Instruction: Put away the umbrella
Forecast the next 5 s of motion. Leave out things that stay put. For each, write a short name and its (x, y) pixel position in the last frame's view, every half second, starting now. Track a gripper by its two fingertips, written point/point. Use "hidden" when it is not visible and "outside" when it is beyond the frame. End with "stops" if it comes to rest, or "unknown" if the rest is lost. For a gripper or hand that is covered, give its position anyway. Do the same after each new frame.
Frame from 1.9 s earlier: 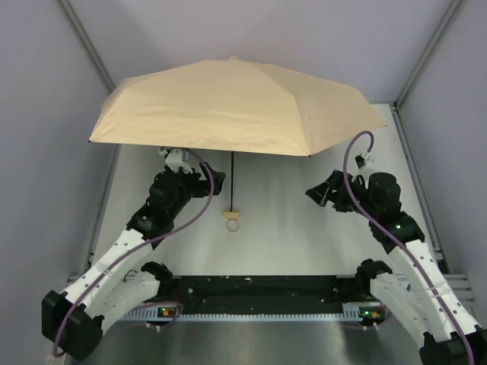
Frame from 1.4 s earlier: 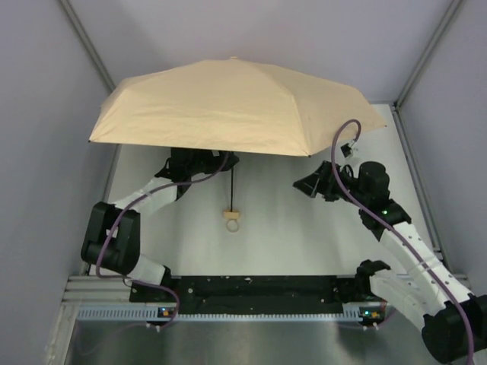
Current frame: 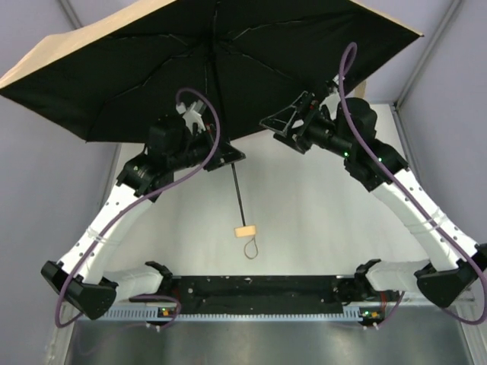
beige and black folding umbrella: (204, 70) (221, 81) (224, 82) (221, 78) (243, 69) (236, 62) (226, 59) (246, 61) (257, 64) (285, 73) (283, 70)
robot's left gripper: (242, 156)/(244, 155) (245, 169)/(247, 169) (243, 175)/(244, 175) (237, 189)/(244, 186) (251, 174)/(251, 174) (242, 162)/(243, 162) (238, 160)/(239, 160) (241, 162)/(243, 162) (243, 162)/(245, 162) (246, 169)/(248, 169) (253, 175)/(255, 175)
robot's right gripper: (261, 123)/(273, 135) (235, 110)/(249, 119) (227, 116)/(228, 117) (224, 119)/(224, 119) (234, 98)/(234, 99) (246, 69)/(263, 80) (239, 69)/(257, 77) (238, 56)/(253, 66) (250, 60)/(251, 60) (268, 76)/(269, 78) (270, 67)/(271, 68)

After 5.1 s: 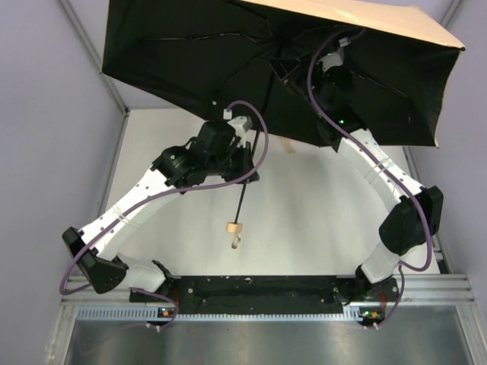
beige and black folding umbrella: (280, 68) (272, 67) (270, 64) (247, 65) (252, 62) (266, 57) (282, 86) (272, 88) (282, 97) (300, 114) (264, 85)
robot's left gripper: (255, 175)/(257, 175) (254, 177)/(264, 176) (256, 163)/(257, 163) (249, 163)/(250, 163) (249, 163)/(251, 163) (249, 154)/(250, 153) (258, 157)/(259, 157) (248, 181)/(254, 180) (254, 176)/(256, 175) (259, 179)/(260, 179) (258, 137)/(259, 137)
robot's right gripper: (268, 64)/(269, 65) (254, 62)/(255, 63) (253, 61)/(257, 69) (242, 60)/(249, 71) (234, 65)/(237, 69) (246, 79)/(247, 79) (261, 85)/(262, 86) (249, 95)/(249, 95) (267, 99)/(268, 99) (279, 109)/(279, 110) (256, 133)/(256, 133)

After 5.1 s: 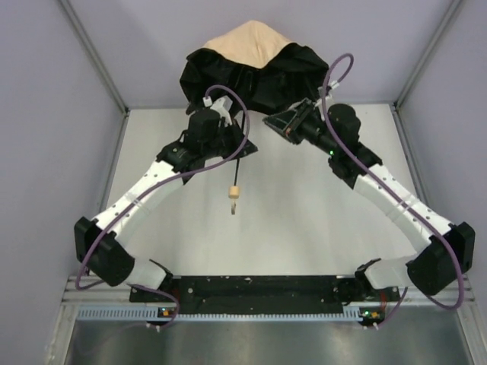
beige and black folding umbrella: (253, 76) (268, 89) (267, 94) (265, 98) (269, 101) (265, 95) (262, 93) (260, 91) (257, 90) (264, 96) (285, 111)
robot's left gripper: (255, 148)/(256, 148) (257, 165)/(258, 165) (261, 170)/(262, 169) stops
robot's right gripper: (263, 120)/(265, 122) (259, 107)/(261, 111) (252, 88)/(256, 94) (252, 93)/(256, 99) (256, 96)/(260, 104) (252, 76)/(254, 83) (249, 87)/(252, 93) (246, 81)/(248, 85) (240, 79)/(242, 83) (241, 85)/(241, 86) (269, 99)/(269, 100)

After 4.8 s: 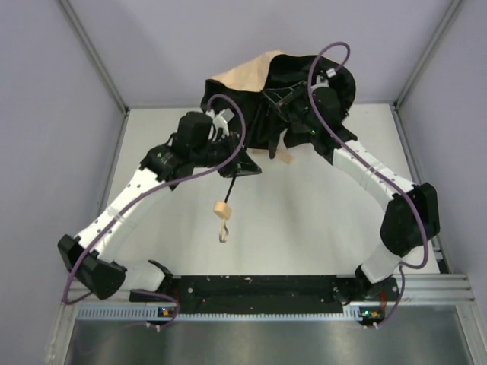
beige and black folding umbrella: (279, 106) (295, 119) (267, 83) (288, 85) (296, 86) (293, 86) (296, 90) (288, 100) (271, 117) (262, 156) (257, 160)
robot's left gripper: (258, 168)/(259, 168) (261, 175)/(262, 174) (249, 176)/(259, 176) (263, 195)/(264, 195) (254, 186)/(257, 187) (211, 186)/(220, 185) (207, 204)/(216, 202) (211, 215)/(220, 214) (206, 194)/(214, 194) (190, 187)/(205, 189) (192, 153)/(205, 149)
robot's right gripper: (261, 97)/(261, 98) (275, 105)/(275, 106) (253, 89)/(254, 89) (260, 90)/(261, 91) (279, 83)/(280, 83) (265, 106)/(266, 105) (270, 88)/(272, 87) (262, 156)/(263, 155) (259, 130)/(261, 129) (258, 158)/(259, 157) (261, 169)/(261, 168)

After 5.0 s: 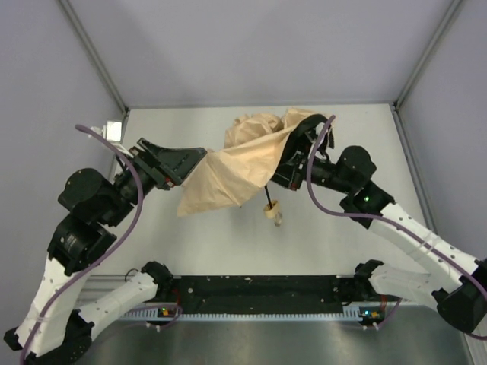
beige and black folding umbrella: (257, 160) (258, 174) (261, 173) (263, 168) (268, 166) (267, 158) (258, 147) (241, 131) (237, 132) stops
robot's left gripper: (192, 153)/(206, 149) (221, 176)/(232, 170) (237, 167)/(250, 161) (245, 151)/(256, 143) (252, 150)/(263, 139) (260, 148)/(268, 141) (250, 129)/(251, 129) (226, 112)/(226, 112) (225, 115)/(225, 115) (216, 108)/(216, 107) (216, 111)/(217, 110)
robot's right gripper: (261, 171)/(261, 170) (265, 186)/(266, 185) (265, 189)/(265, 189) (266, 187)/(267, 187) (268, 188)/(268, 188) (268, 188)/(268, 187) (279, 198)/(293, 186) (266, 145)/(276, 157) (242, 138)/(245, 142) (249, 158)/(249, 158) (252, 156)/(261, 164)

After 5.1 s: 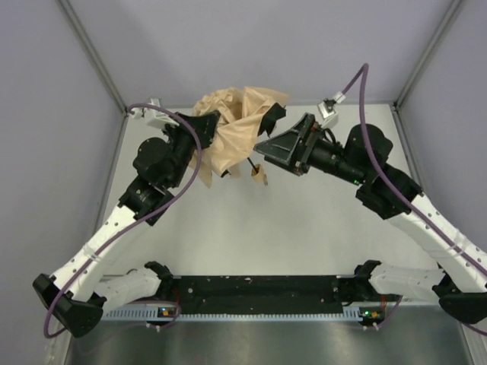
beige and black folding umbrella: (236, 130) (235, 130) (234, 130) (240, 134) (248, 139) (255, 143) (247, 130) (246, 126) (248, 121) (252, 130) (258, 141)
robot's left gripper: (215, 113)/(216, 112) (214, 113)/(215, 113) (213, 112)/(213, 112) (217, 108)/(218, 108) (228, 115)/(228, 115) (238, 126)/(238, 126) (229, 112)/(229, 112) (221, 104)/(222, 104) (216, 99)/(216, 99) (228, 111)/(228, 111) (234, 117)/(234, 117)
robot's right gripper: (255, 149)/(264, 158) (240, 136)/(252, 145) (239, 138)/(252, 145) (224, 170)/(224, 170) (273, 184)/(280, 179) (275, 137)/(287, 132) (259, 147)/(272, 160) (249, 164)/(249, 164) (267, 172)/(273, 176) (277, 147)/(282, 143) (264, 130)/(264, 130)

